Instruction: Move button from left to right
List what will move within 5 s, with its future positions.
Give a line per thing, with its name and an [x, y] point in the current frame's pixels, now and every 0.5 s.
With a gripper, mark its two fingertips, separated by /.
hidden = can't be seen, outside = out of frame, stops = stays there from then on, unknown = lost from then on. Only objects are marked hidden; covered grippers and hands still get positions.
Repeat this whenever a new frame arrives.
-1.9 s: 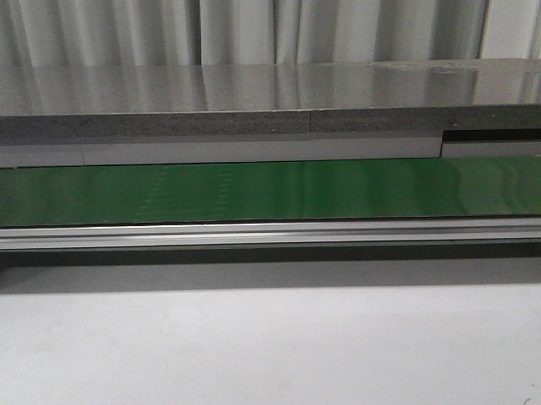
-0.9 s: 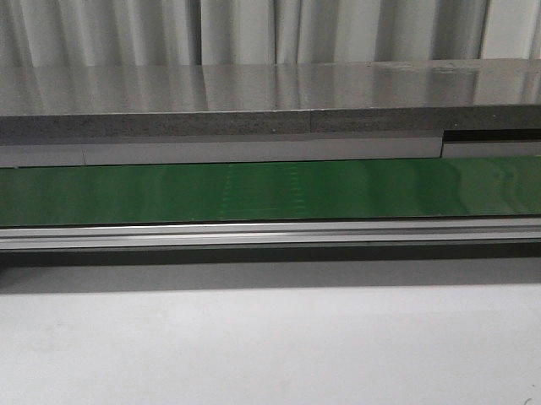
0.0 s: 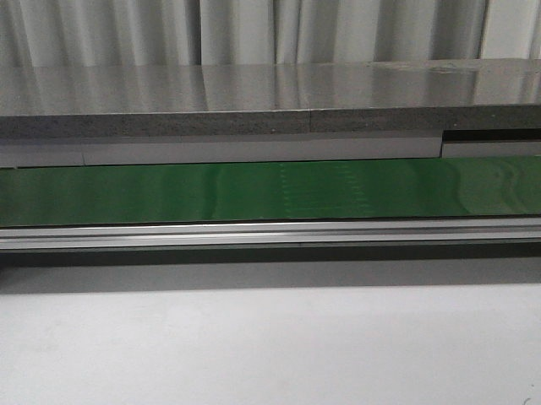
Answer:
yellow and black push button: hidden hidden [8, 177] [19, 180] [47, 182] [84, 182] [122, 181] [163, 181] [202, 180] [241, 179] [281, 178]

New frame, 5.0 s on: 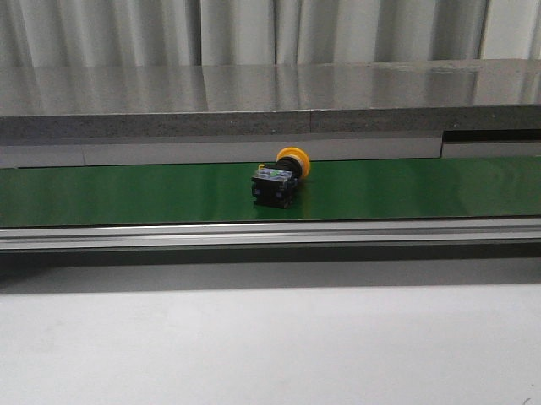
yellow and black push button: [281, 178] [322, 177] [363, 175] [402, 175] [443, 174] [483, 172] [513, 165] [515, 147] hidden hidden hidden
robot's right gripper: outside outside outside outside [516, 97]/outside [464, 140]/[533, 146] [471, 182]/[514, 185] [506, 119]/outside outside outside outside

